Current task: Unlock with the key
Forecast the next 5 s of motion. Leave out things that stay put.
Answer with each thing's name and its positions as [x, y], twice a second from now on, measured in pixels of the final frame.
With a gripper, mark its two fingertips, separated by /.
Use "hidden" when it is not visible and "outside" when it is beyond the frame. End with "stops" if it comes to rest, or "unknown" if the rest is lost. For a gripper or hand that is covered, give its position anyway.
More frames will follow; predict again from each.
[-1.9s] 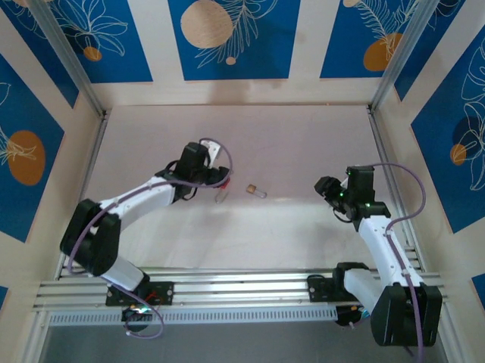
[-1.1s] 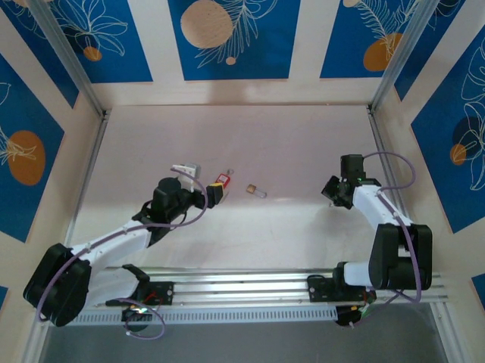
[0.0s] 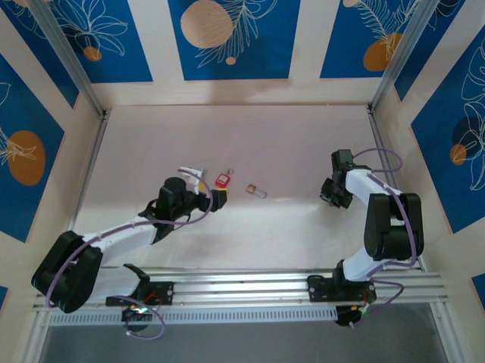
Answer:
robot's left gripper: [206, 184]/[225, 190] [207, 184]/[226, 191] [208, 184]/[227, 191] [209, 181]/[228, 188] [217, 180]/[236, 193] [222, 171]/[242, 188] [231, 163]/[247, 179] [261, 181]/[269, 195] [263, 175]/[269, 184] [264, 177]/[268, 182] [266, 179]/[266, 180]
robot's right gripper: [328, 200]/[332, 202] [327, 202]/[332, 204] [331, 203]/[333, 204] [329, 201]/[329, 201] [308, 181]/[308, 181] [284, 174]/[285, 174] [279, 175]/[280, 175] [273, 176]/[273, 176] [270, 176]/[270, 176] stops

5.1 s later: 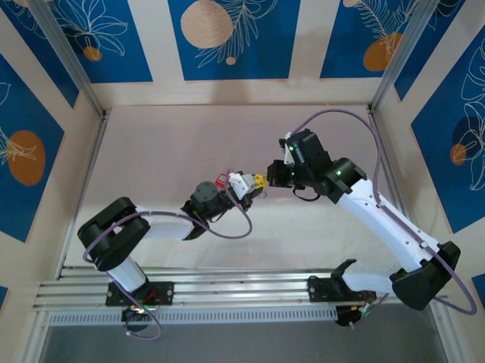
small silver key: hidden [270, 178] [277, 178] [280, 186] [275, 182] [276, 181] [279, 183] stops
robot's left gripper: [266, 180]/[266, 180] [267, 183]/[267, 183] [273, 185]/[273, 185] [276, 189]/[276, 189] [270, 180]/[270, 180] [272, 185]/[272, 185] [274, 188]/[274, 188] stops
robot's right gripper: [269, 174]/[269, 174] [274, 174]/[275, 175] [282, 175]/[283, 175] [285, 170]/[292, 171] [289, 182]/[295, 180] [286, 183]/[289, 180] [282, 186]/[284, 183] stops

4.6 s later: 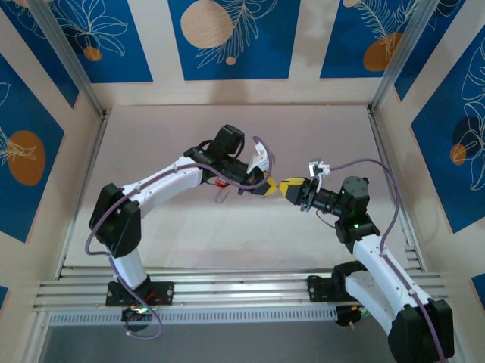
small silver key: [280, 186] [280, 185] [280, 185] [282, 182] [287, 183] [289, 185] stops
robot's left gripper: [276, 190]/[276, 190] [275, 191]/[275, 191] [275, 188]/[275, 193] [264, 179]/[268, 197] [261, 170]/[271, 185] [258, 166]/[271, 173] [266, 181]/[279, 186] [263, 187]/[278, 194] [255, 196]/[269, 202] [256, 207]/[269, 215] [245, 213]/[258, 221]
robot's right gripper: [280, 184]/[282, 182] [280, 183]/[281, 182] [280, 183]/[280, 183] [284, 178]/[285, 178] [291, 178]/[292, 178] [292, 182]/[293, 182] [292, 182]/[293, 182] stops

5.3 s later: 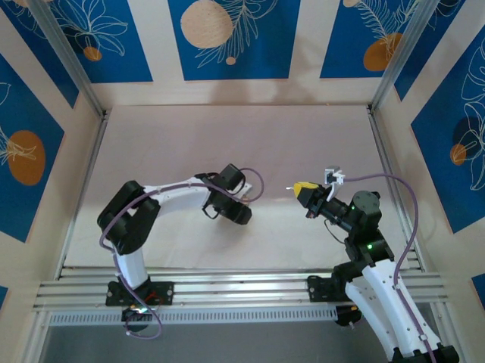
robot's left gripper: [232, 212]/[246, 219] [235, 195]/[249, 203] [237, 200]/[249, 207] [234, 201]/[244, 208] [240, 199]/[250, 207] [240, 199]/[248, 206] [243, 199]/[250, 207] [239, 198]/[247, 207] [239, 199]/[247, 206] [238, 199]/[244, 205] [241, 195]/[248, 202]

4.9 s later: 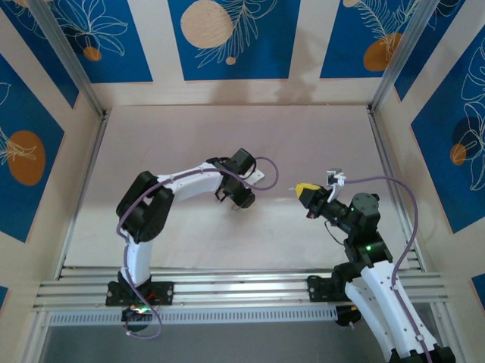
small silver key: [295, 188] [295, 188] [295, 188] [295, 189] [295, 190] [288, 192] [281, 195] [276, 192] [273, 186] [270, 189] [269, 191]
brass padlock: [239, 205] [239, 204] [239, 204] [239, 203] [238, 204] [241, 200] [245, 196] [247, 194] hidden hidden hidden
robot's left gripper: [242, 195]/[248, 202] [240, 198]/[248, 205] [239, 199]/[245, 205] [239, 199]/[244, 204] [239, 199]/[244, 203] [242, 196]/[246, 199] [245, 192]/[248, 196] [250, 192]/[254, 197] [255, 192]/[258, 198] stops
robot's right gripper: [298, 186]/[298, 185] [298, 186]/[298, 185] [298, 186]/[299, 185] [298, 186]/[299, 186] [299, 186]/[299, 186] [298, 186]/[299, 186] [284, 192]/[284, 192] [278, 187]/[279, 187] [276, 182]/[276, 182] [274, 187]/[274, 187] [268, 188]/[269, 188]

